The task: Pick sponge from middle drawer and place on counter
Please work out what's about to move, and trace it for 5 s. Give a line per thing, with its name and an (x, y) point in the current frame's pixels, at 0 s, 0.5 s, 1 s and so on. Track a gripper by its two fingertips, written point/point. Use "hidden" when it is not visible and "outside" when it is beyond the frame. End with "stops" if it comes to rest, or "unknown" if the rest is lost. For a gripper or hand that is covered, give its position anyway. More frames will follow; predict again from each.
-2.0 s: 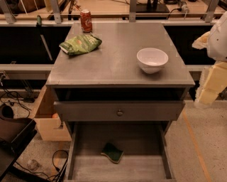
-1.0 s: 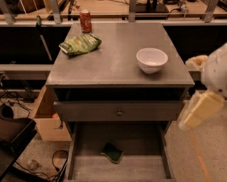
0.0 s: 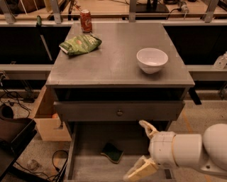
robot gripper: (140, 122)/(125, 178) (135, 120)/(118, 173) (134, 121)/(116, 173) (129, 126)/(110, 170) (126, 130)/(108, 167) (123, 132)/(106, 167) (120, 135)/(104, 167) (119, 137)/(104, 168) (119, 138)/(104, 170) (119, 140)/(104, 171) (118, 141)/(105, 170)

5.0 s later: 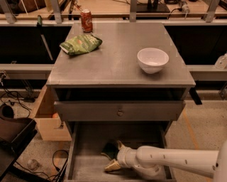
green and yellow sponge: (112, 153) (111, 154) (110, 155) (109, 155) (110, 153) (119, 149) (127, 141) (122, 121) (117, 100) (104, 78) (100, 72)
robot gripper: (118, 141)/(105, 170) (116, 144)/(105, 167) (113, 146)/(104, 164) (112, 148)/(105, 162) (112, 146)/(106, 160) (121, 141)/(114, 157) (129, 133)/(122, 150) (124, 111)/(117, 130) (120, 89)/(111, 111) (109, 69)/(98, 90) (105, 63)/(94, 84)

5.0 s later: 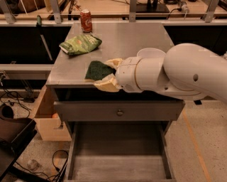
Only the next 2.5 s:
green and yellow sponge: (100, 72) (91, 64) (81, 56) (75, 51) (73, 52) (72, 52)
robot gripper: (105, 63)/(94, 84) (95, 56)/(86, 74) (86, 48)/(77, 64) (80, 44)/(71, 58) (78, 45)/(69, 59) (79, 44)/(69, 61)

